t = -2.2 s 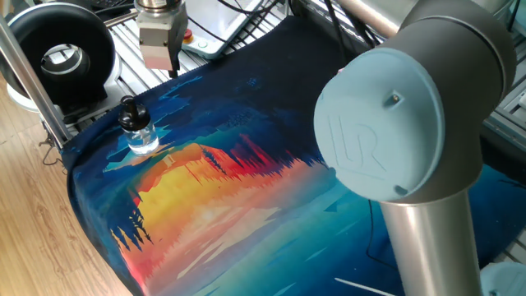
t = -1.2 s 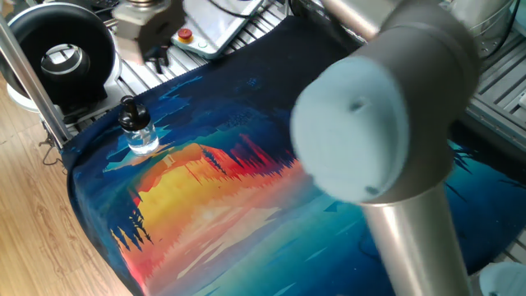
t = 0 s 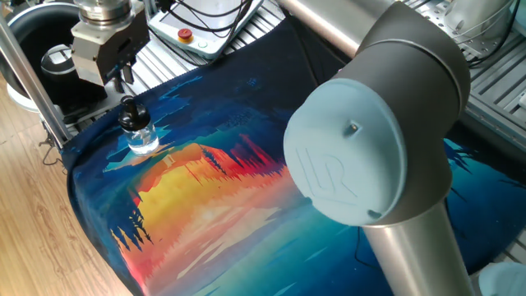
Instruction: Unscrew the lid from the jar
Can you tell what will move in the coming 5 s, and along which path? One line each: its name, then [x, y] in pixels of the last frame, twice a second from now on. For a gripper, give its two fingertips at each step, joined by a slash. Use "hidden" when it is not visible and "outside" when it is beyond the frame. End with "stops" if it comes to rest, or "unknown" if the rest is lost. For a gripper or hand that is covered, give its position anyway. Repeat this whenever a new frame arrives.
gripper: [120, 94]/[133, 81] [116, 97]/[129, 84] [118, 100]/[130, 87] [120, 102]/[133, 89] [121, 107]/[134, 95] [122, 109]/[135, 96] [125, 106]/[132, 99] stops

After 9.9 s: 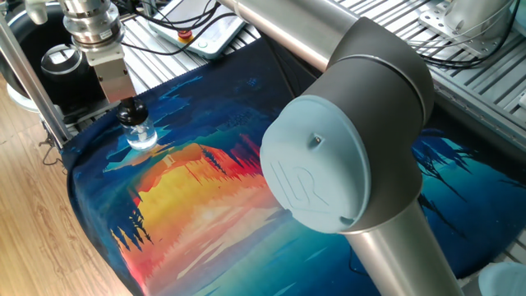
gripper: [126, 102]/[124, 95] [127, 101]/[124, 94] [129, 98]/[126, 91] [130, 99]/[127, 92] [129, 101]/[126, 94] [131, 104]/[125, 90] [129, 101]/[123, 88] [132, 99]/[130, 85] [127, 104]/[131, 91] stops

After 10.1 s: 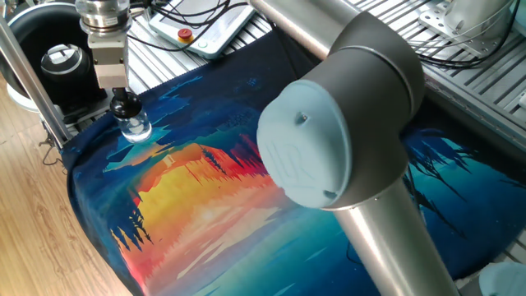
small clear jar with black lid: [131, 116] [134, 115] [140, 113] stops
gripper: [120, 95]/[120, 89] [125, 94]/[124, 88] [130, 90]/[128, 85] [137, 90]/[133, 85] [136, 90]/[126, 79] [135, 93]/[124, 82] [136, 92]/[126, 81] [135, 91]/[126, 79] [131, 89]/[126, 75] [137, 91]/[137, 77] [128, 93]/[132, 80]

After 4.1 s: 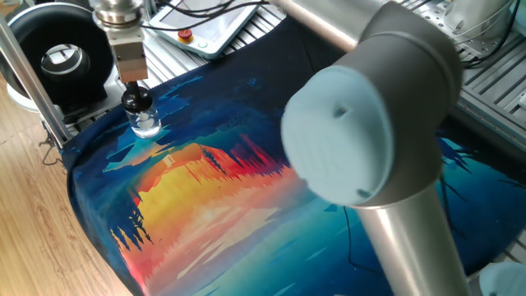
gripper: [131, 89]/[127, 75] [137, 92]/[137, 78] [127, 92]/[130, 80] [123, 89]/[128, 76] [123, 89]/[128, 77] [118, 90]/[124, 78] [115, 89]/[121, 78] [113, 85]/[118, 73] [111, 77]/[113, 71] [113, 83]/[116, 77] [112, 86]/[115, 80]

